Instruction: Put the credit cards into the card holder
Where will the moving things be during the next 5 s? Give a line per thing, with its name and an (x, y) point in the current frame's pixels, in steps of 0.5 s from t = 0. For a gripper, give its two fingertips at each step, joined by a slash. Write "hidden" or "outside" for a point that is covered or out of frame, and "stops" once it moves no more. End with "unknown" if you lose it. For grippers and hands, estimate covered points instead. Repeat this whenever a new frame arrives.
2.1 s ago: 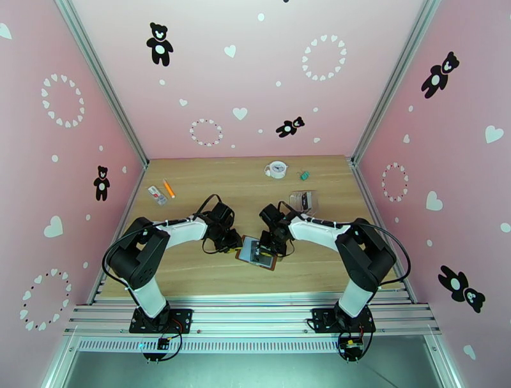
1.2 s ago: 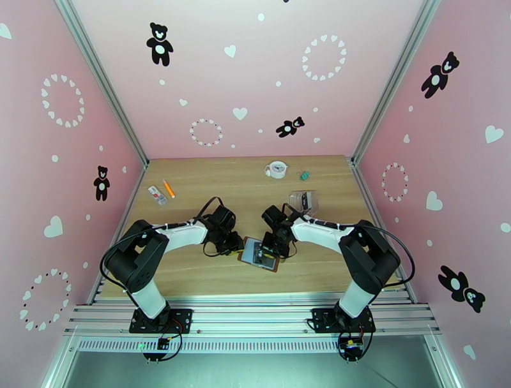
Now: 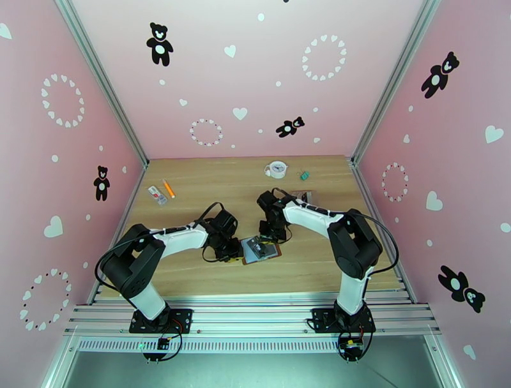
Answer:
right gripper: (260, 242)/(262, 243) (257, 239)/(259, 239) (258, 241)/(260, 241) (261, 242)/(263, 242) (263, 242)/(266, 242) (264, 244)/(269, 245) (266, 246)/(272, 248) (264, 245)/(272, 247) (262, 244)/(271, 246) stops

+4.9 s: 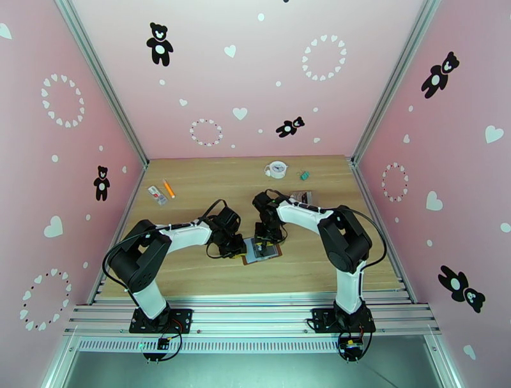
black credit card: (260, 249) (254, 251) (251, 251) (251, 252) (251, 252) (248, 253) stops
left gripper: (245, 254)/(242, 255) (245, 254)/(242, 255) (241, 254)/(238, 255) (233, 252)/(230, 254) (233, 253)/(230, 255) (233, 253)/(230, 255) (233, 253)/(230, 255) (233, 251)/(229, 254) (232, 249)/(228, 253) (234, 248)/(229, 252) (238, 249)/(229, 256)
right gripper: (259, 245)/(269, 245) (252, 246)/(261, 247) (249, 246)/(259, 247) (251, 244)/(261, 244) (251, 246)/(262, 245) (248, 247)/(258, 246) (247, 242)/(254, 242) (248, 243)/(253, 243) (250, 249)/(254, 249) stops

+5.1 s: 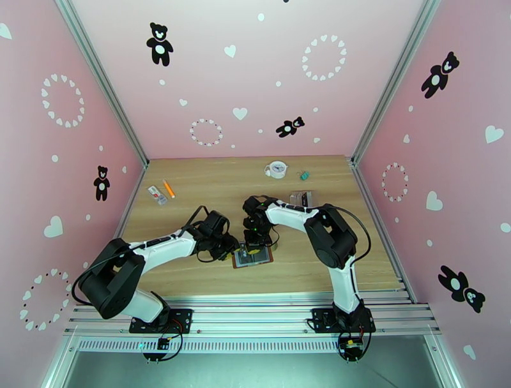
left gripper: (239, 250)/(229, 257) (241, 251)/(232, 258) (243, 250)/(233, 257) (242, 249)/(232, 255) (243, 251)/(233, 257) (243, 252)/(234, 257) (243, 252)/(233, 258) (242, 255)/(233, 259) (238, 260)/(233, 263) stops

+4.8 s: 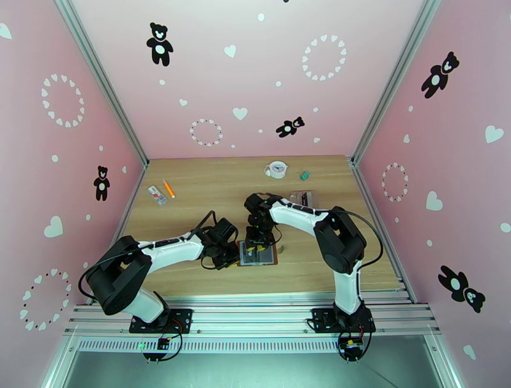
left gripper: (239, 261)/(235, 263) (239, 261)/(235, 263) (239, 261)/(235, 263) (239, 261)/(235, 263) (238, 260)/(234, 263) (239, 256)/(235, 259) (240, 252)/(236, 255) (242, 251)/(237, 254) (247, 249)/(239, 254) (249, 249)/(240, 254) (251, 246)/(242, 251)

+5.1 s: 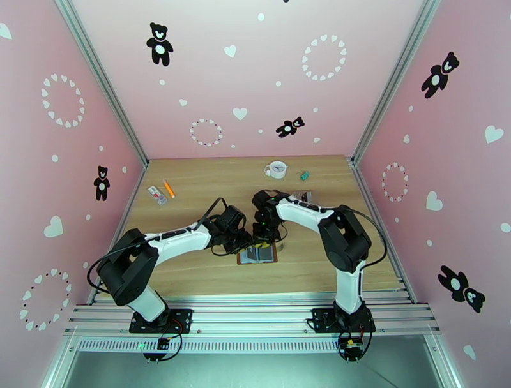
left gripper: (252, 245)/(243, 251) (256, 244)/(248, 249) (260, 244)/(253, 248) (257, 245)/(250, 249) (251, 245)/(245, 249) (248, 246)/(242, 249) (247, 246)/(241, 249) stops
right gripper: (257, 246)/(263, 246) (269, 232)/(276, 232) (280, 217)/(289, 217) (296, 202)/(304, 202) (302, 198)/(310, 198) (301, 201)/(309, 201) (303, 202)/(310, 202) (306, 203)/(311, 202) (308, 204)/(312, 203) (308, 202)/(312, 201) (308, 197)/(312, 197)

